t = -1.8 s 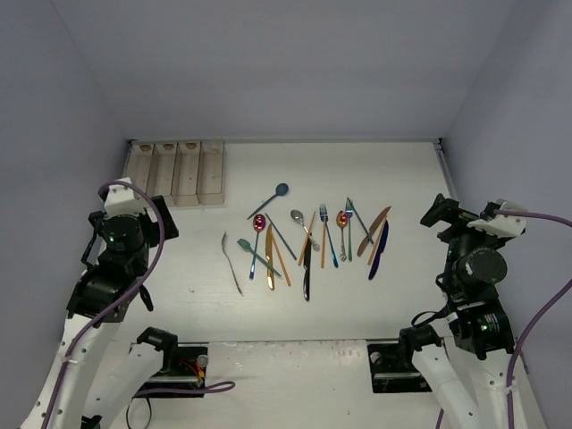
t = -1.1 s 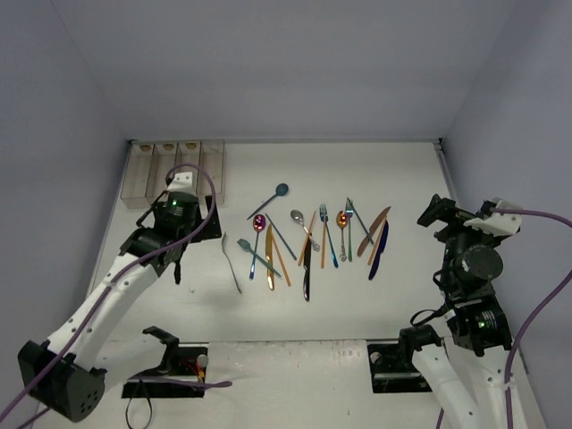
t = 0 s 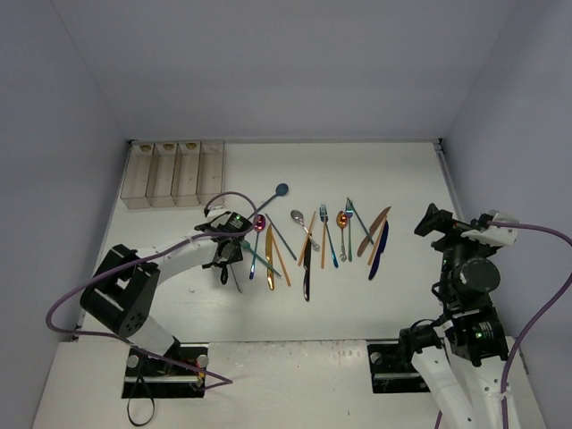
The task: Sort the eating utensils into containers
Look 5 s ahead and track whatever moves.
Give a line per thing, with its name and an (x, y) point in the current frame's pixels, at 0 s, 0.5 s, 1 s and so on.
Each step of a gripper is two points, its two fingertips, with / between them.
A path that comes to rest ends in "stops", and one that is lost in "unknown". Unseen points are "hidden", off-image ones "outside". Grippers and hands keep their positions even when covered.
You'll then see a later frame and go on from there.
silver fork: (231, 263) (218, 257) hidden hidden hidden hidden hidden hidden (143, 175) stops
robot's left gripper: (213, 261)/(228, 257) (221, 260)/(221, 260) (158, 189)/(158, 189) (133, 156)/(133, 156) (130, 163)/(130, 163) (133, 167)/(133, 167) (125, 169)/(136, 168) (196, 172)/(225, 161) (229, 239)/(256, 227) (242, 259)/(259, 251) (246, 260)/(257, 254)
robot's right gripper: (432, 203)/(469, 217) (432, 204)/(470, 218) (430, 204)/(468, 217) (408, 202)/(445, 210) (402, 202)/(439, 209) (402, 202)/(439, 208) (405, 202)/(443, 209) (413, 205)/(450, 214) (415, 210)/(452, 219) (417, 213)/(454, 223) (418, 216)/(455, 225)

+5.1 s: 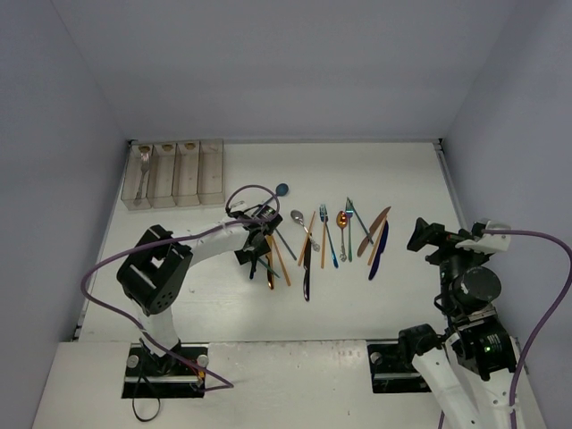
teal plastic fork: (258, 257) (258, 258) (250, 257) (190, 208) (157, 181) hidden hidden hidden (140, 178) stops
robot's left gripper: (247, 258)/(256, 253) (244, 250)/(250, 247) (246, 249)/(246, 249) (209, 203)/(209, 203) (133, 157)/(133, 157) (135, 162)/(135, 162) (130, 163)/(137, 163) (130, 154)/(150, 151) (235, 200)/(261, 202) (241, 206)/(268, 209) (215, 196)/(244, 201)
robot's right gripper: (419, 216)/(456, 226) (419, 217)/(457, 227) (419, 217)/(456, 227) (420, 217)/(457, 226) (410, 215)/(447, 222) (393, 214)/(428, 217) (389, 212)/(424, 215) (393, 213)/(428, 216) (397, 211)/(432, 218) (370, 216)/(396, 224) (353, 229)/(366, 232)

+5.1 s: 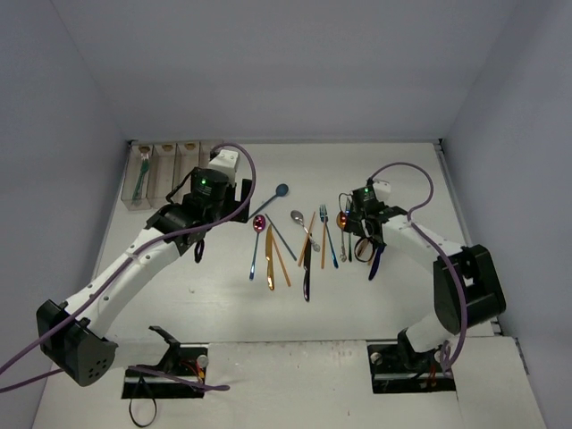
iridescent purple-green fork: (349, 229) (349, 229) (348, 228) (350, 210) (330, 198) (325, 196) (321, 195) (317, 196) (278, 186) hidden hidden
robot's left gripper: (214, 198)/(243, 203) (209, 207)/(237, 213) (210, 206)/(238, 213) (224, 208)/(250, 216) (255, 196)/(278, 201) (290, 209)/(310, 215) (303, 217)/(318, 223) (315, 222)/(318, 223) (302, 219)/(302, 219) (203, 188)/(203, 188) (138, 177)/(138, 177)
robot's right gripper: (353, 229)/(365, 232) (349, 234)/(357, 236) (350, 228)/(351, 228) (353, 211)/(353, 211) (330, 197)/(330, 197) (325, 194)/(325, 194) (321, 193)/(321, 193) (317, 195)/(317, 195) (307, 193)/(326, 196) (323, 197)/(346, 199) (326, 218)/(351, 217)

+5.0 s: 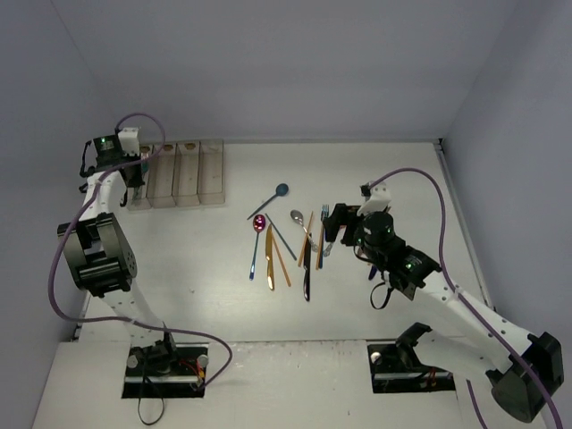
metallic blue fork: (323, 235) (323, 235) (323, 235) (323, 235) (323, 235) (323, 235) (323, 235) (323, 235) (326, 234) (326, 227) (325, 200)
robot's left gripper: (138, 180)/(138, 180) (137, 181)/(137, 181) (137, 187)/(137, 187) (131, 187)/(141, 187) (159, 143)/(179, 142) (197, 195)/(217, 197) (206, 199)/(226, 203) (208, 200)/(227, 205) (209, 201)/(228, 205) (210, 202)/(229, 206) (244, 207)/(262, 210)
robot's right gripper: (327, 220)/(351, 220) (333, 220)/(356, 220) (332, 222)/(355, 222) (332, 223)/(355, 223) (331, 227)/(348, 228) (326, 230)/(335, 231) (326, 231)/(333, 232) (324, 232)/(331, 232) (327, 232)/(331, 232) (327, 224)/(327, 224) (325, 195)/(325, 195)

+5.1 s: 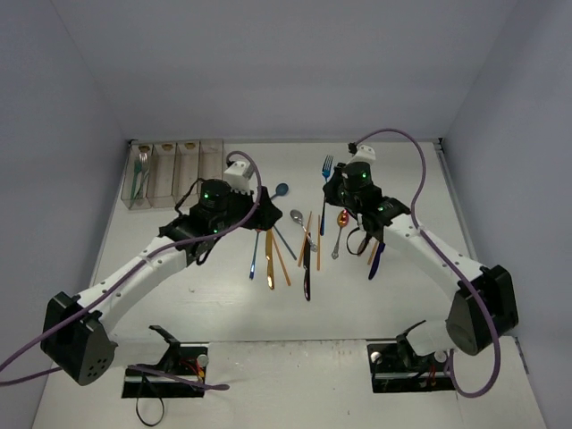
metallic blue fork: (324, 195) (327, 202) (328, 206) (329, 206) (282, 194) (172, 166) (131, 167) hidden (138, 181) stops
robot's left gripper: (263, 208)/(280, 213) (307, 214)/(323, 220) (328, 228)/(335, 230) (330, 229)/(330, 229) (277, 205)/(277, 205) (166, 181)/(166, 181) (134, 183)/(134, 183) (132, 190)/(132, 190) (131, 190)/(137, 190) (119, 174)/(131, 172) (131, 190)/(136, 190)
robot's right gripper: (326, 189)/(326, 189) (328, 195)/(328, 195) (329, 199)/(329, 199) (327, 198)/(333, 199) (340, 191)/(358, 196) (354, 211)/(373, 215) (353, 218)/(371, 221) (354, 222)/(372, 226) stops

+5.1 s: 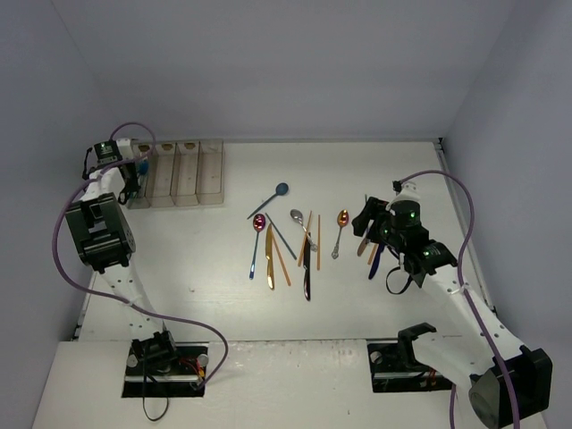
iridescent pink-blue spoon: (256, 245) (256, 245) (256, 245) (256, 245) (256, 245) (256, 245) (256, 245) (224, 213) (187, 187) (157, 167) (166, 176)
robot's left gripper: (132, 190)/(135, 189) (135, 183)/(136, 183) (124, 176)/(136, 174) (200, 175)/(218, 174) (250, 237)/(265, 240) (254, 242)/(261, 244) (258, 239)/(258, 239) (226, 207)/(226, 207) (158, 154)/(158, 154) (156, 161)/(156, 161) (158, 165)/(169, 165)

